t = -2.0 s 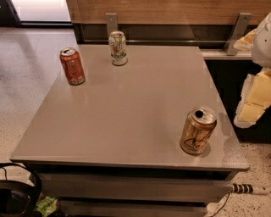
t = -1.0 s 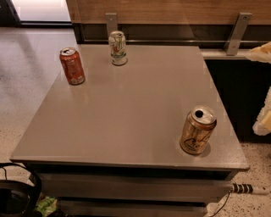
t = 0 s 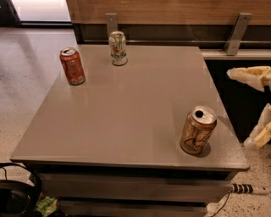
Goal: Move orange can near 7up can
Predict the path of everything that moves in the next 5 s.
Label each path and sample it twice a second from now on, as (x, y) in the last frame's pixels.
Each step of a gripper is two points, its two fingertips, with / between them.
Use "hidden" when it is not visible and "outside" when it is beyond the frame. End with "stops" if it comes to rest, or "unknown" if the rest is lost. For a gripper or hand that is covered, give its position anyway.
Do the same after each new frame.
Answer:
orange can: (198, 131) (198, 131) (198, 131) (198, 131) (198, 131) (198, 131) (198, 131) (198, 131) (198, 131) (197, 127) (195, 124)
robot gripper: (229, 73)/(247, 145) (217, 78)/(234, 146) (206, 83)/(221, 147) (204, 86)/(219, 150) (204, 86)/(219, 152) (202, 87)/(217, 154) (199, 91)/(214, 161) (196, 96)/(207, 157) (189, 107)/(193, 142) (188, 105)/(191, 137) (186, 103)/(189, 133)

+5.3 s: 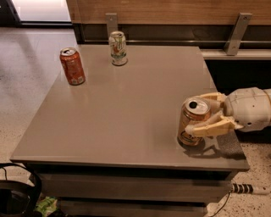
orange can: (194, 122) (191, 99) (185, 79) (181, 61) (180, 55) (177, 52) (170, 46) (162, 44) (155, 47) (151, 51) (147, 54)
robot gripper: (185, 102)/(188, 130) (183, 80)/(184, 105) (178, 61)/(177, 83) (174, 45)/(172, 64) (174, 40)/(171, 57) (171, 38)/(168, 53) (166, 32)/(162, 46) (157, 31)/(154, 44) (151, 34)/(148, 46) (147, 39)/(143, 51) (143, 42)/(139, 54)

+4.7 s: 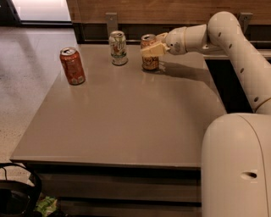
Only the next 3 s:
orange can: (149, 52) (146, 54) (144, 53) (144, 55) stops
robot gripper: (145, 40)/(142, 52) (142, 42)/(138, 54) (140, 40)/(136, 52) (140, 43)/(137, 55) stops

